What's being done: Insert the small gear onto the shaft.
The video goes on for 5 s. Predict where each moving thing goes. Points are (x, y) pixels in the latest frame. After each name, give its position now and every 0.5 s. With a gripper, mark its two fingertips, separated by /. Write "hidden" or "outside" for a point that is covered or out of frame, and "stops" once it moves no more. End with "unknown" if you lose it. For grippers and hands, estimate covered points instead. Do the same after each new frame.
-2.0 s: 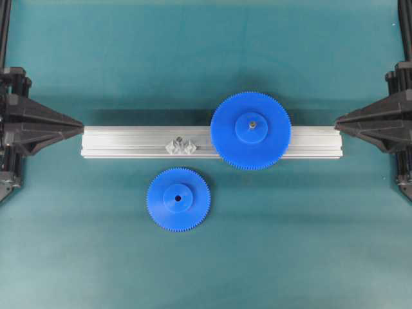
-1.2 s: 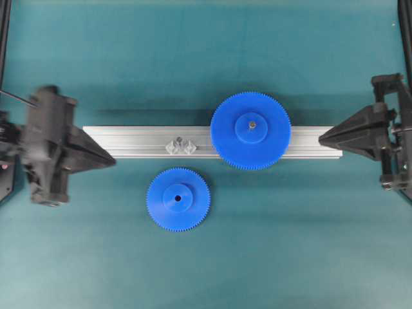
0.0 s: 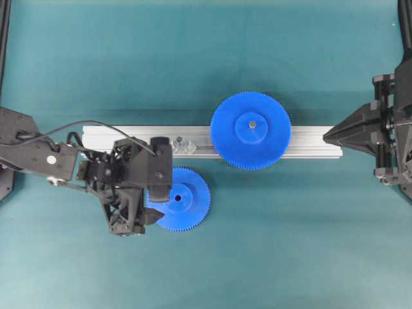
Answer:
small blue gear: (178, 200) (178, 200) (178, 200) (178, 200) (178, 200) (178, 200) (178, 199) (173, 193) (175, 148) (181, 139) (183, 137)
robot's left gripper: (173, 178)/(170, 221) (182, 183)/(180, 224) (188, 185)/(185, 225) (190, 181)/(186, 221) (190, 181)/(187, 220) (189, 181)/(186, 220) (185, 185)/(182, 217) (189, 179)/(181, 212) (190, 125)/(185, 161) (195, 119)/(190, 155) (194, 120)/(190, 155)

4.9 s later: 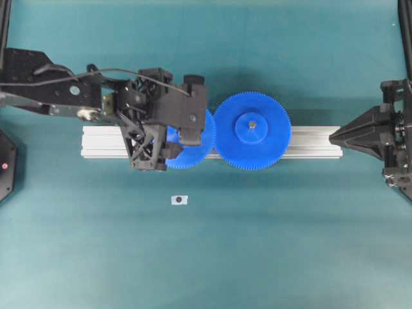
robot's left gripper: (195, 118)/(192, 153) (194, 123)/(191, 157) (187, 126)/(184, 159) (180, 127)/(176, 160) (171, 124)/(168, 156) (176, 120)/(173, 153) (182, 118)/(179, 151) (182, 115)/(179, 147) (183, 112)/(180, 150) stops
robot's right gripper: (334, 137)/(334, 133) (334, 137)/(334, 133) (334, 137)/(334, 132) (334, 135)/(334, 130) (334, 135)/(334, 130) (334, 135)/(334, 130) (334, 135)/(335, 130) (335, 135)/(335, 130) (342, 134)/(343, 129) stops

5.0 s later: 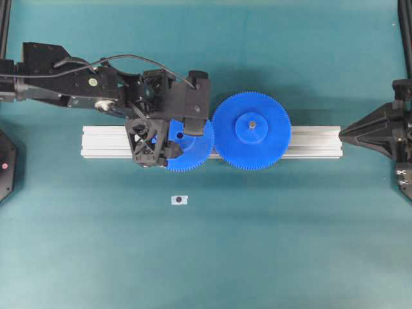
robot's left gripper: (182, 112)/(179, 150) (184, 110)/(180, 151) (185, 108)/(182, 150) (186, 107)/(183, 149) (184, 102)/(181, 145) (158, 93)/(158, 139) (151, 102)/(148, 150) (145, 105)/(145, 153) (137, 114)/(136, 162) (133, 115)/(132, 163) (127, 117)/(125, 165)
robot's right gripper: (344, 134)/(344, 130) (344, 135)/(344, 130) (344, 135)/(344, 130) (346, 134)/(346, 129) (346, 134)/(346, 129) (348, 134)/(349, 129) (353, 133)/(353, 128) (357, 134)/(357, 129) stops

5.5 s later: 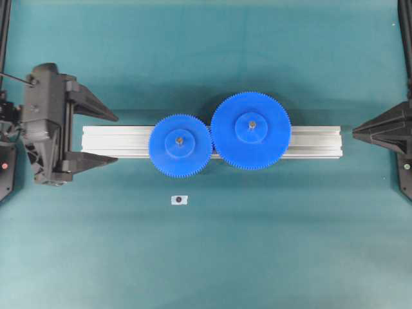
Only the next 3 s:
robot's left gripper: (125, 117)/(122, 165) (116, 115)/(114, 163) (115, 116)/(113, 164) stops

